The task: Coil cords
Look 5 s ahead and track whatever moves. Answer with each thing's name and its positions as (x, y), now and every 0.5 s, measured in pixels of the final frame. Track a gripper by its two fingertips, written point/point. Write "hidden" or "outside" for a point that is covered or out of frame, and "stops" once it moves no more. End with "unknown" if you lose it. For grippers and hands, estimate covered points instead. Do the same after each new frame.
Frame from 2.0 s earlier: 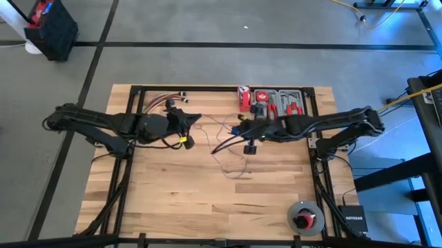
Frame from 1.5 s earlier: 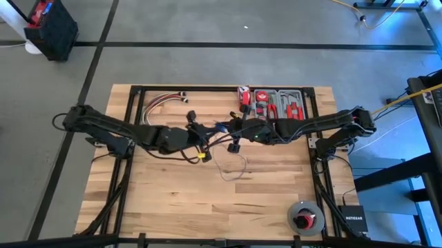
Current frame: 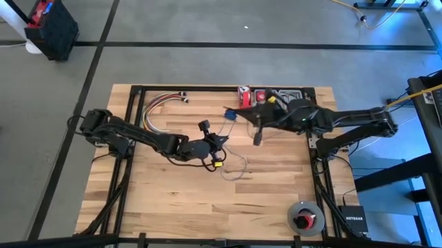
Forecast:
blue cord winder: (230, 115) (236, 115) (233, 119) (228, 123) (223, 127) (220, 125) (217, 123) (225, 116) (234, 113) (243, 115) (242, 124)
thin white cord: (237, 144) (239, 143) (234, 143) (229, 143) (223, 143) (223, 145) (223, 146) (227, 144) (229, 141) (229, 139) (222, 136)
robot's left gripper: (227, 141)/(227, 141) (225, 140)/(225, 140) (207, 118)/(207, 118) (196, 112)/(196, 112) (207, 122)/(207, 122) (216, 131)/(216, 131) (220, 140)/(220, 140) (223, 136)/(223, 136) (223, 136)/(223, 136) (218, 130)/(218, 130) (197, 116)/(197, 116)
robot's right gripper: (237, 108)/(237, 108) (244, 107)/(244, 106) (244, 117)/(245, 117) (236, 127)/(236, 126) (225, 124)/(225, 124) (219, 125)/(219, 125) (219, 120)/(220, 120) (228, 111)/(228, 111) (248, 98)/(248, 98) (252, 107)/(252, 107) (245, 124)/(245, 124)

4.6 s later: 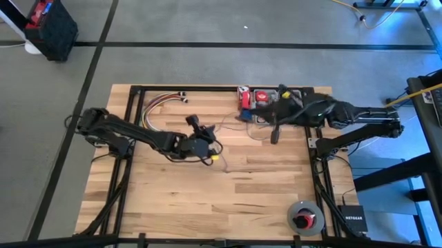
blue cord winder: (245, 115) (241, 126) (232, 132) (219, 133) (213, 133) (217, 129) (220, 122) (218, 119) (215, 129) (216, 134) (216, 143)
thin white cord: (229, 138) (221, 135) (220, 136) (223, 141) (222, 144) (222, 145) (220, 145) (216, 148) stops
robot's left gripper: (214, 125)/(214, 125) (194, 115)/(194, 115) (204, 121)/(204, 121) (220, 132)/(220, 132) (221, 146)/(221, 146) (206, 151)/(206, 151) (205, 151)/(206, 157) (206, 133)/(208, 140) (207, 128)/(209, 136) (205, 128)/(207, 136) (209, 133)/(209, 141)
robot's right gripper: (250, 112)/(250, 111) (244, 127)/(244, 127) (235, 129)/(235, 129) (218, 132)/(218, 131) (215, 131)/(215, 131) (222, 126)/(222, 126) (223, 118)/(224, 118) (222, 115)/(222, 115) (219, 126)/(219, 126) (219, 130)/(219, 130) (219, 141)/(219, 141)

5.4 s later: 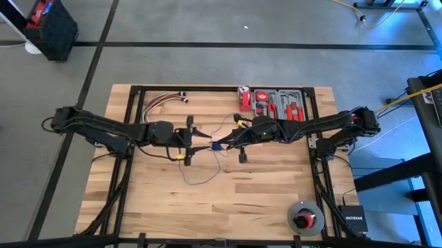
blue cord winder: (216, 146) (216, 146) (216, 145) (216, 142) (215, 135) (214, 130) (214, 130) (214, 130) (212, 124) (211, 120) (211, 121)
thin white cord: (216, 151) (216, 151) (216, 151) (216, 150) (217, 147) (217, 145) stops
robot's left gripper: (212, 137)/(211, 145) (214, 140)/(213, 144) (213, 141)/(213, 141) (213, 142)/(213, 142) (211, 130)/(211, 130) (210, 127)/(210, 127) (210, 128)/(210, 128) (210, 129)/(210, 129) (206, 118)/(206, 118) stops
robot's right gripper: (219, 142)/(219, 142) (218, 142)/(218, 142) (218, 139)/(218, 139) (220, 139)/(220, 135) (239, 143)/(240, 136) (227, 153)/(227, 147) (217, 147)/(219, 141) (212, 145)/(214, 139) (219, 146)/(221, 140) (213, 144)/(212, 141) (213, 134)/(212, 133)

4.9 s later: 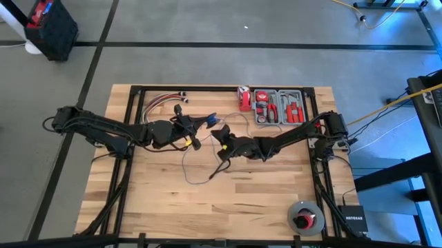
blue cord winder: (211, 121) (215, 121) (215, 121) (216, 121) (216, 122) (216, 122) (216, 122) (217, 123) (218, 124) (218, 124) (218, 129)
robot's left gripper: (207, 118)/(207, 118) (210, 120)/(210, 120) (212, 119)/(212, 119) (212, 120)/(212, 120) (212, 120)/(212, 120) (212, 120)/(212, 120) (212, 120)/(212, 120) (213, 121)/(213, 121) (213, 122)/(213, 122) (213, 122)/(213, 122) (213, 126)/(213, 126)
robot's right gripper: (213, 134)/(212, 132) (208, 137)/(208, 137) (205, 128)/(205, 128) (211, 119)/(211, 119) (222, 112)/(222, 111) (229, 118)/(230, 118) (226, 124)/(228, 119) (229, 121)/(232, 115) (229, 123)/(229, 122) (232, 145)/(232, 144) (240, 162)/(240, 152)

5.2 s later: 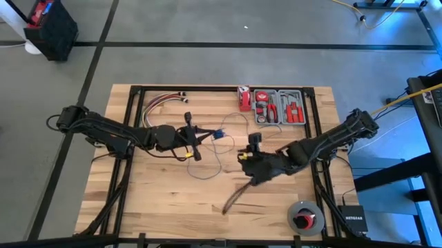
blue cord winder: (218, 134) (219, 137) (218, 137) (217, 145) (216, 147) (216, 146) (216, 145) (217, 140) (223, 119) (225, 112) (225, 114)
robot's left gripper: (215, 132)/(215, 132) (215, 134)/(215, 135) (215, 135)/(215, 135) (214, 142)/(214, 142) (213, 142)/(213, 143) (213, 142)/(213, 142) (213, 142)/(213, 142) (213, 141)/(213, 142) (208, 132)/(210, 139) (223, 136)/(224, 142) (226, 138)/(226, 143)
robot's right gripper: (238, 159)/(237, 150) (234, 135)/(235, 126) (224, 129)/(226, 120) (226, 136)/(227, 127) (221, 142)/(220, 133) (225, 145)/(224, 135) (219, 145)/(218, 137) (219, 142)/(218, 140) (226, 115)/(226, 114) (232, 109)/(232, 109) (232, 110)/(232, 110)

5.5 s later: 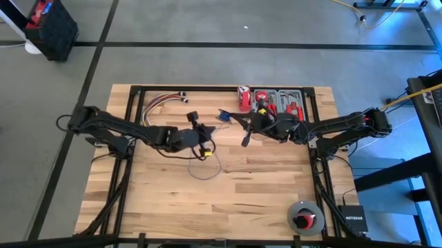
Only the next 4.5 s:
blue cord winder: (224, 116) (223, 121) (221, 125) stops
robot's left gripper: (215, 128)/(215, 128) (200, 120)/(200, 120) (205, 126)/(205, 126) (224, 135)/(224, 135) (216, 143)/(216, 143) (181, 139)/(183, 144) (199, 138)/(201, 144) (224, 135)/(226, 140) (225, 143)/(226, 149) (228, 142)/(229, 148)
robot's right gripper: (230, 115)/(230, 115) (229, 126)/(229, 126) (227, 124)/(227, 124) stops

